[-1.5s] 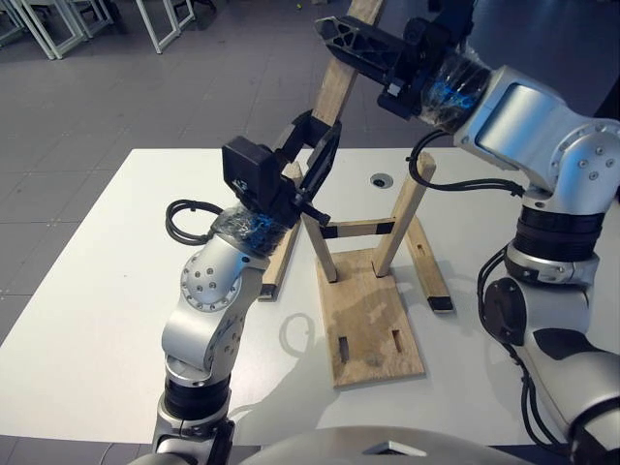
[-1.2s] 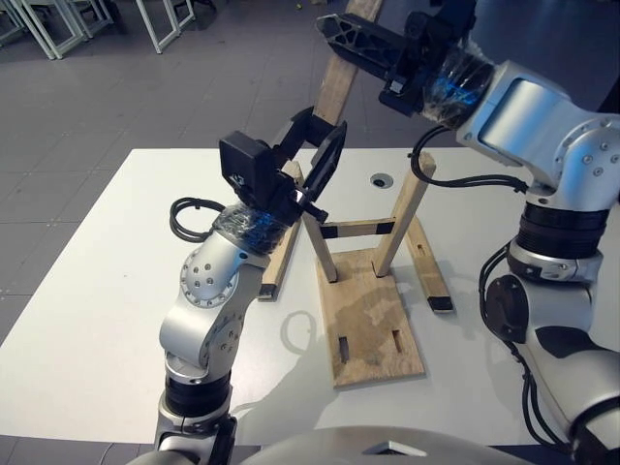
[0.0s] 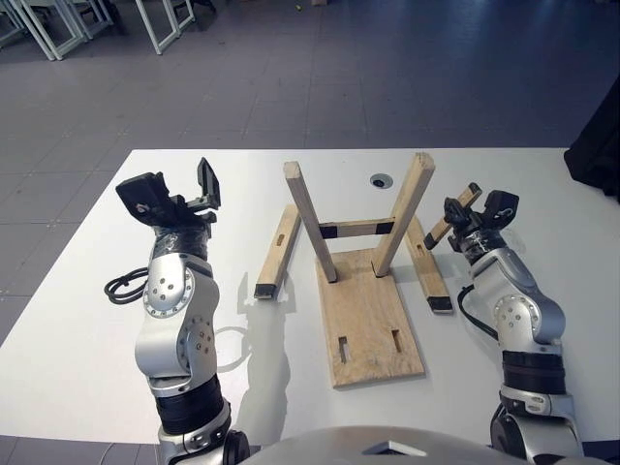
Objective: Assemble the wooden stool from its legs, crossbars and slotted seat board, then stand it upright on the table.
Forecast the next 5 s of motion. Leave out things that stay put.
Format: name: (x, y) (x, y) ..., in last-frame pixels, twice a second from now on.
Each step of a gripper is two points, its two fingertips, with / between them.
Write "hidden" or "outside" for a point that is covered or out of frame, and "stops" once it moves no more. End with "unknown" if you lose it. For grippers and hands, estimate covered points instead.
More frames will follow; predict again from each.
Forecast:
short wooden crossbar: (452, 216) (447, 224) (438, 220) (453, 230) (468, 231) (481, 232) (479, 233) (477, 234) (475, 235) (479, 234) (513, 97)
slotted wooden leg: (426, 260) (426, 260) (423, 256) (442, 261) (454, 263) (465, 266) (465, 266) (465, 266) (465, 266) (470, 265) (480, 132)
left gripper: (160, 174)/(203, 158) (173, 174)/(217, 160) (173, 174)/(216, 160) (178, 176)/(221, 163) (181, 177)/(224, 163) (185, 178)/(228, 164) (184, 182)/(226, 168) (182, 187)/(224, 171) (181, 191)/(223, 175) (187, 195)/(228, 180) (234, 159)/(265, 150)
right gripper: (447, 200)/(461, 204) (442, 208)/(456, 213) (432, 204)/(447, 208) (447, 213)/(462, 215) (457, 212)/(478, 213) (466, 210)/(494, 210) (461, 232)/(494, 231) (456, 254)/(495, 252) (450, 276)/(495, 273) (460, 290)/(488, 286) (473, 174)/(500, 176)

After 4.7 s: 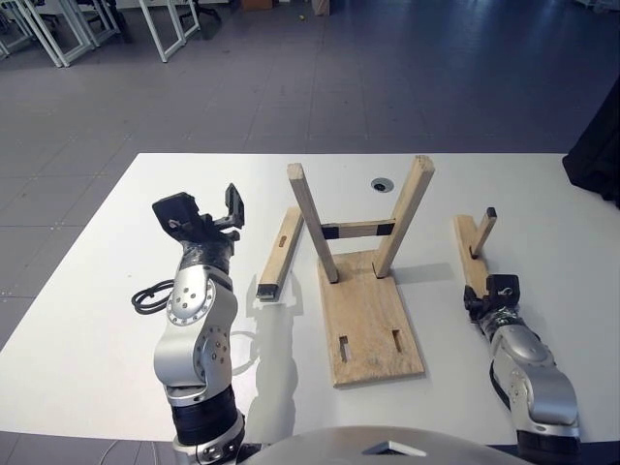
short wooden crossbar: (482, 233) (533, 7) (404, 38) (332, 56) (343, 85) (360, 228) (364, 312) (363, 309) (366, 296) (366, 284) (360, 275)
slotted wooden leg: (473, 264) (485, 44) (322, 98) (232, 132) (243, 148) (273, 249) (290, 314) (294, 308) (303, 291) (308, 274) (301, 266)
wooden stool seat with two attached legs: (364, 281) (364, 281) (364, 281) (364, 281) (364, 281) (364, 281) (364, 281) (362, 272) (359, 257) (356, 245) (351, 238)
left gripper: (191, 198)/(232, 183) (263, 134)/(288, 128) (299, 143)/(288, 139) (319, 150)/(295, 147) (316, 166)/(312, 173) (324, 253)/(330, 281) (328, 309)/(332, 343) (328, 306)/(331, 336) (331, 290)/(333, 319) (331, 276)/(331, 303) (307, 269)/(308, 304)
right gripper: (467, 286)/(488, 283) (477, 100)/(509, 105) (381, 180)/(405, 166) (330, 231)/(347, 203) (375, 239)/(389, 211) (412, 292)/(430, 263) (412, 325)/(431, 293) (407, 328)/(427, 296) (400, 331)/(422, 301) (394, 333)/(417, 303) (393, 330)/(415, 300)

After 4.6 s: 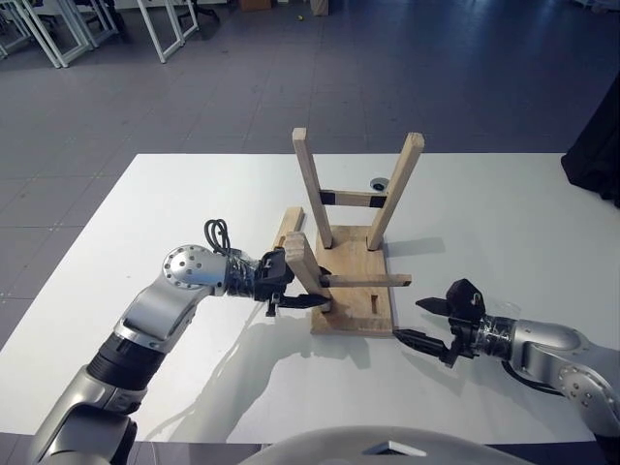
slotted wooden leg: (279, 252) (279, 252) (279, 252) (280, 252) (272, 247) (259, 95) (299, 41) (374, 52) (450, 64) (460, 140) (453, 232)
left gripper: (330, 273)/(329, 300) (301, 268)/(303, 305) (242, 235)/(276, 248) (255, 262)/(283, 271) (258, 266)/(276, 269) (247, 145)/(252, 130) (243, 103)/(248, 83) (244, 113)/(257, 100) (246, 124)/(266, 116) (250, 139)/(270, 136) (256, 154)/(273, 158)
right gripper: (393, 332)/(416, 302) (392, 329)/(415, 299) (394, 322)/(422, 295) (388, 320)/(415, 293) (402, 285)/(432, 264) (364, 139)/(377, 146) (366, 72)/(374, 91) (395, 59)/(406, 78) (424, 45)/(438, 66) (421, 132)/(431, 135) (410, 243)/(413, 225)

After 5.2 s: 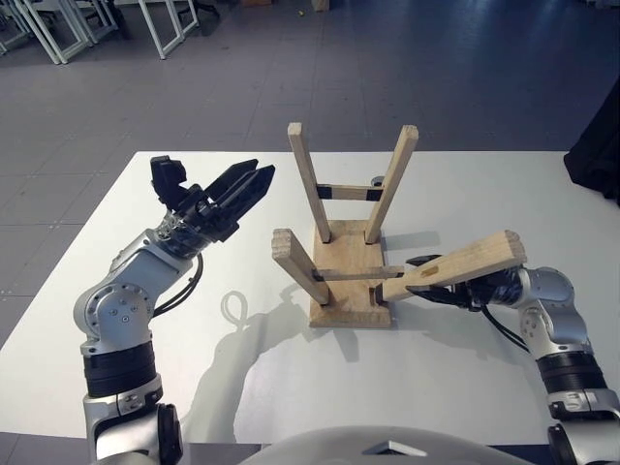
short wooden crossbar: (358, 273) (358, 273) (356, 257) (352, 244) (350, 237) (349, 233) (349, 233) (349, 233) (350, 237) (350, 235) (348, 223)
slotted wooden leg: (299, 265) (299, 265) (301, 245) (300, 229) (299, 219) (301, 212) (303, 208) (303, 211) (302, 218) (301, 218) (300, 207)
slotted wooden leg: (450, 268) (442, 272) (423, 253) (407, 241) (401, 237) (399, 236) (395, 238) (395, 237) (399, 238) (401, 233) (398, 220)
wooden stool seat with two attached legs: (351, 237) (351, 237) (356, 228) (360, 219) (362, 214) (367, 213) (372, 214) (370, 213) (365, 213) (361, 209) (359, 199)
left gripper: (258, 161)/(274, 167) (259, 162)/(276, 167) (229, 146)/(255, 148) (277, 75)/(327, 83) (333, 92)/(377, 102) (348, 170)/(372, 183) (317, 141)/(342, 153) (267, 52)/(294, 52) outside outside outside
right gripper: (406, 288)/(406, 262) (398, 293)/(399, 265) (384, 277)/(394, 252) (372, 265)/(389, 242) (367, 259)/(386, 237) (365, 256)/(386, 235) (364, 258)/(385, 236) (365, 259)/(385, 236) (369, 261)/(387, 238) (383, 221)/(405, 202) (412, 117)/(445, 109)

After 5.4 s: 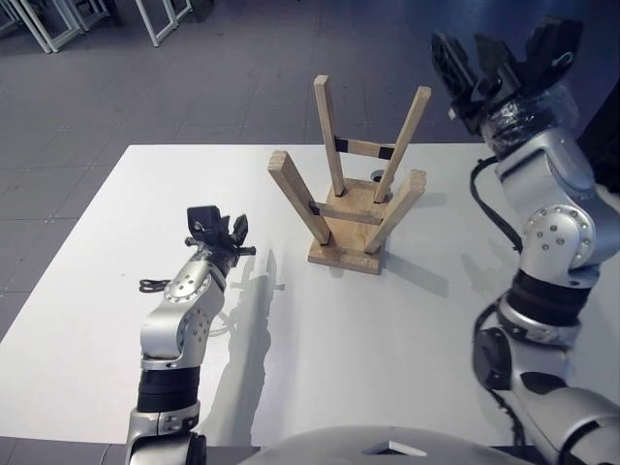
short wooden crossbar: (347, 213) (347, 213) (349, 210) (302, 202) (273, 198) (279, 201) (291, 208) (297, 226) (302, 289) (305, 282) (308, 276)
slotted wooden leg: (299, 198) (301, 197) (302, 195) (271, 178) (253, 169) (263, 173) (287, 182) (295, 207) (303, 300) (306, 296) (309, 292)
slotted wooden leg: (396, 210) (395, 211) (395, 207) (327, 216) (287, 222) (288, 229) (290, 242) (289, 250) (281, 276) (287, 268) (293, 259)
wooden stool seat with two attached legs: (357, 191) (357, 192) (356, 189) (349, 198) (344, 203) (354, 210) (373, 224) (374, 251) (376, 333) (375, 325) (374, 316)
left gripper: (227, 216)/(244, 214) (232, 225)/(249, 223) (231, 229)/(247, 227) (229, 224)/(251, 234) (250, 212)/(273, 231) (282, 201)/(300, 223) (283, 208)/(295, 232) (281, 207)/(291, 229) (265, 212)/(274, 228) (274, 250)/(280, 271) (282, 288)/(287, 315)
right gripper: (435, 34)/(478, 35) (396, 133)/(436, 129) (479, 146)/(528, 136) (427, 176)/(465, 158) (402, 193)/(434, 172) (423, 202)/(449, 180) (437, 224)/(449, 198) (403, 223)/(408, 211) (399, 204)/(408, 206) (407, 262)/(416, 246) (416, 319)/(423, 287)

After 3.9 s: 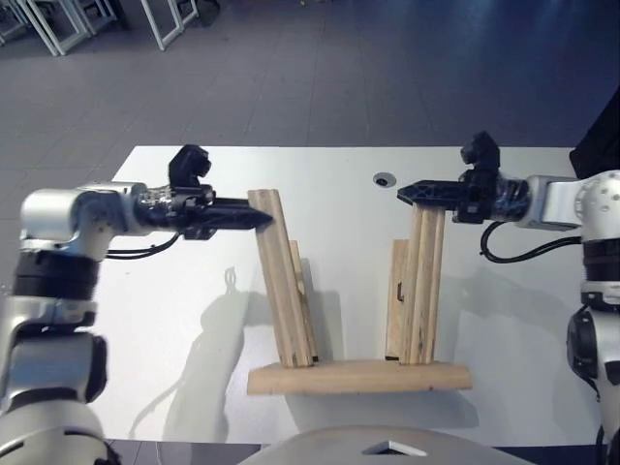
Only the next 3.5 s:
short wooden crossbar: (301, 291) (304, 284) (307, 277) (310, 270) (304, 243) hidden hidden hidden
slotted wooden leg: (302, 300) (305, 296) (308, 293) (311, 289) (309, 274) (285, 229) (284, 203) (290, 184)
slotted wooden leg: (280, 278) (286, 269) (292, 261) (298, 252) (294, 221) (280, 196) (281, 211) (287, 235)
wooden stool seat with two attached legs: (376, 334) (375, 326) (375, 318) (374, 310) (367, 284) (349, 251) (347, 215) (351, 179)
left gripper: (263, 204)/(272, 219) (272, 243)/(279, 263) (280, 281)/(286, 306) (289, 319)/(293, 350) (282, 294)/(289, 317) (254, 242)/(264, 257) (236, 193)/(240, 189) (222, 146)/(217, 119)
right gripper: (397, 193)/(407, 198) (406, 250)/(414, 238) (414, 308)/(422, 279) (422, 365)/(429, 320) (418, 324)/(428, 296) (426, 263)/(436, 248) (435, 213)/(446, 190) (444, 168)/(456, 132)

